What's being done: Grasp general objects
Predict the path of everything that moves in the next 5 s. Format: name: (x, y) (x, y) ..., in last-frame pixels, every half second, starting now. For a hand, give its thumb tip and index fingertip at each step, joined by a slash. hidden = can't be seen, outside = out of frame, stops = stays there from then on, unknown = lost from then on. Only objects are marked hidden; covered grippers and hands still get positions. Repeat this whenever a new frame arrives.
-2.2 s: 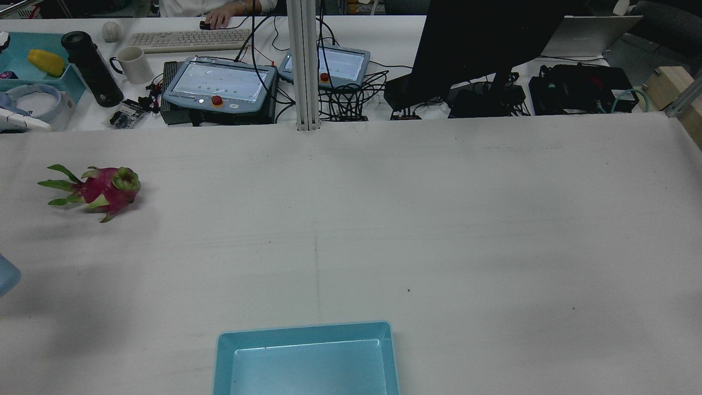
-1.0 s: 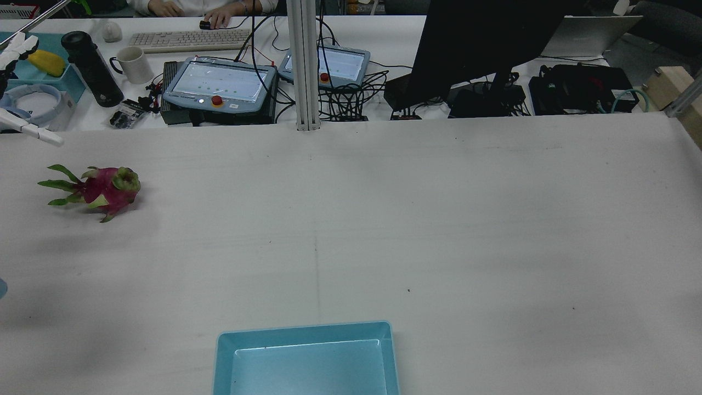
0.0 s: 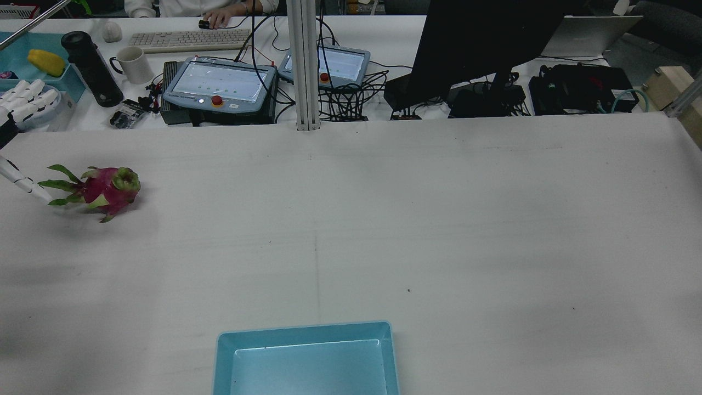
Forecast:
white five-fingered robot hand: (55, 203)/(57, 93) (88, 218)/(103, 130) (102, 228)/(121, 153) (97, 227)/(112, 152) (100, 221)/(110, 147) (103, 215)/(109, 142) (104, 218)/(112, 150) (110, 225)/(119, 157) (125, 239)/(135, 172) (123, 233)/(124, 173) (123, 222)/(112, 176)

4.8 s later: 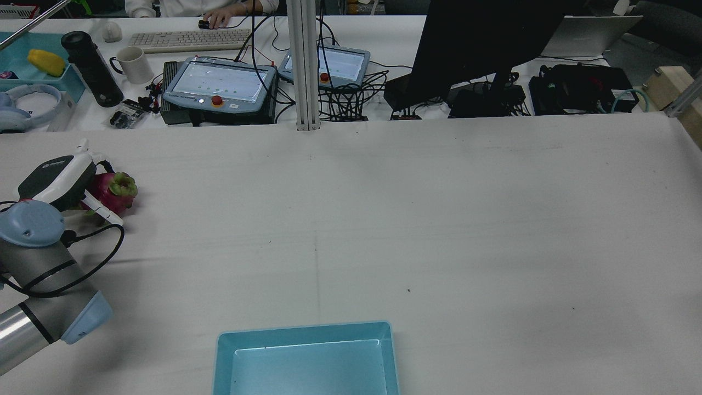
pink dragon fruit: (103, 192) (101, 195) (101, 196) (102, 197) (102, 192) (110, 170) (124, 143) (148, 145) (172, 195) (205, 248) (229, 283)
white five-fingered robot hand: (122, 225)/(114, 174) (124, 219)/(110, 178) (124, 220)/(108, 178) (125, 225)/(108, 179) (129, 217)/(109, 177) (138, 193)/(121, 151) (147, 170)/(141, 114) (156, 182)/(167, 115) (157, 236)/(195, 169) (171, 298)/(234, 220) (184, 339)/(261, 253)

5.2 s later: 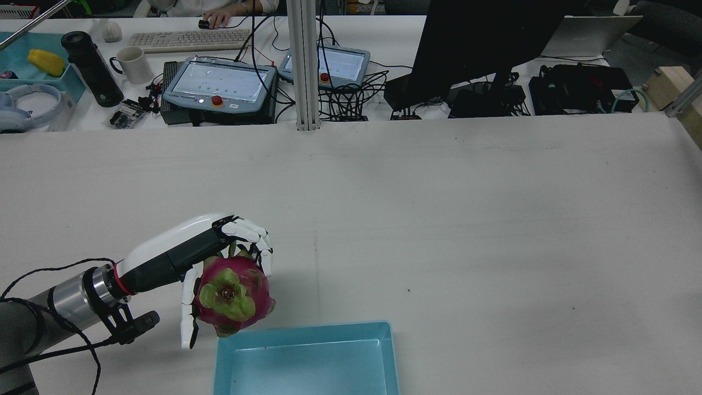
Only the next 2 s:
pink dragon fruit: (234, 291) (257, 342) (266, 350) (327, 393) (327, 393)
white five-fingered robot hand: (186, 349)/(267, 261) (205, 394)/(293, 314) (216, 394)/(307, 301) (219, 394)/(324, 274) (213, 392)/(299, 291)

